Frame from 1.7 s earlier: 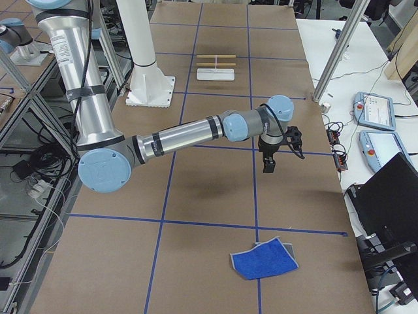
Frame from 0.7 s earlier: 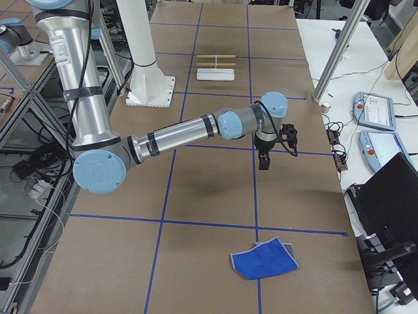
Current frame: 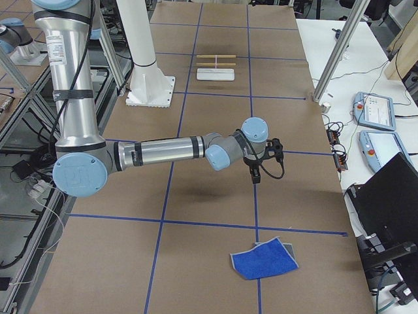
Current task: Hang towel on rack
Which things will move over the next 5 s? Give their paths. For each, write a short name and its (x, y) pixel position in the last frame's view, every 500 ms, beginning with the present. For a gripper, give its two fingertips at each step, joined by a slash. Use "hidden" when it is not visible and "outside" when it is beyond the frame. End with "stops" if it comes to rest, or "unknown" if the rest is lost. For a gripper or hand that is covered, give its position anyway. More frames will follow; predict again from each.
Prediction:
blue towel: (265, 260) (265, 260) (265, 260) (265, 260) (265, 260) (265, 260) (265, 260) (265, 260) (265, 260) (267, 250) (270, 236)
robot's right gripper: (251, 161)/(255, 180) (264, 181)/(267, 201) (273, 212)/(278, 233) (269, 222)/(276, 239) (263, 233)/(269, 246) (261, 240)/(267, 250) (260, 244)/(264, 250) (261, 241)/(266, 249) (258, 244)/(262, 252) (258, 248)/(259, 250) (266, 244)/(267, 244)

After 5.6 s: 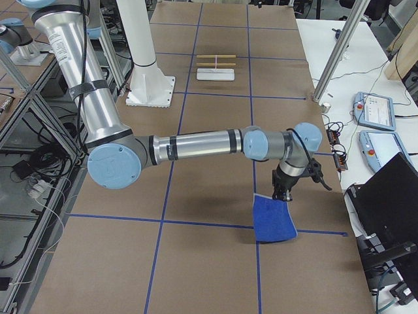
blue towel: (273, 220) (264, 165) (255, 110) (250, 84) (248, 73) (247, 68) (245, 63) (243, 61) (242, 58) (240, 55) (239, 54)
robot's left gripper: (256, 12)/(260, 13) (258, 23)/(264, 22) (253, 29)/(262, 24) (249, 27)/(263, 22) (240, 34)/(255, 29) (233, 36)/(249, 33) (231, 39)/(248, 35) (232, 39)/(248, 35) (233, 40)/(248, 35) (234, 40)/(246, 36) (239, 38)/(239, 38)
robot's right gripper: (273, 179)/(273, 179) (259, 114)/(259, 114) (255, 78)/(255, 78) (253, 61)/(253, 61) (252, 49)/(252, 49) (250, 42)/(250, 42) (247, 40)/(247, 40) (244, 37)/(244, 37) (242, 34)/(242, 34) stops

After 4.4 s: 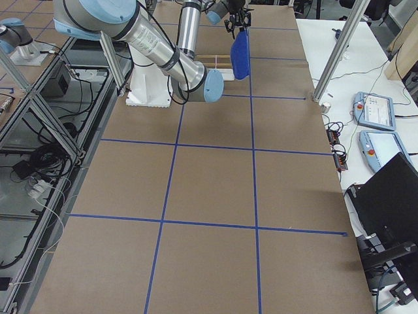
blue towel: (240, 56) (239, 54) (237, 53) (235, 52) (232, 56) (228, 60) (224, 61) (220, 62) (219, 62) (223, 62) (227, 61)
robot's left gripper: (234, 40)/(246, 36) (238, 38)/(241, 38) (238, 37)/(238, 37) (237, 37)/(238, 37) (235, 37)/(235, 37) (226, 44)/(226, 44) (222, 48)/(222, 48) (218, 49)/(218, 49) (216, 48)/(216, 48) (222, 45)/(222, 44) (224, 46)/(224, 46)
robot's right gripper: (242, 32)/(242, 32) (242, 32)/(242, 32) (242, 31)/(242, 32) (241, 29)/(240, 36) (236, 34)/(235, 46) (237, 44)/(236, 57) (238, 52)/(237, 65) (240, 60)/(240, 73) (245, 71)/(245, 83) (246, 74)/(247, 87) (246, 74)/(247, 86)

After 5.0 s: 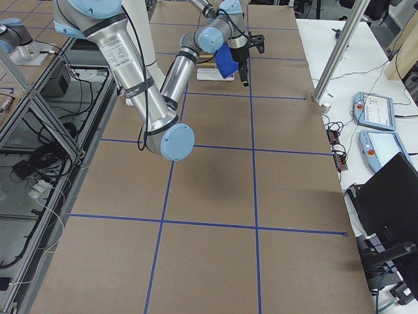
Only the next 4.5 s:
robot's left gripper: (224, 46)/(224, 46) (223, 48)/(225, 46) (230, 45)/(233, 40) (249, 32)/(252, 28) (256, 21)/(257, 21) (260, 9)/(259, 15) (257, 3)/(256, 9) (255, 0)/(254, 6) outside/(248, 4) outside/(248, 5)
robot's right gripper: (246, 74)/(247, 86) (246, 74)/(247, 86) (248, 75)/(248, 87) (251, 87)/(252, 100) (254, 103)/(255, 117) (262, 128)/(263, 144) (257, 153)/(260, 171) (248, 163)/(250, 182) (241, 168)/(244, 187) (242, 167)/(245, 186)

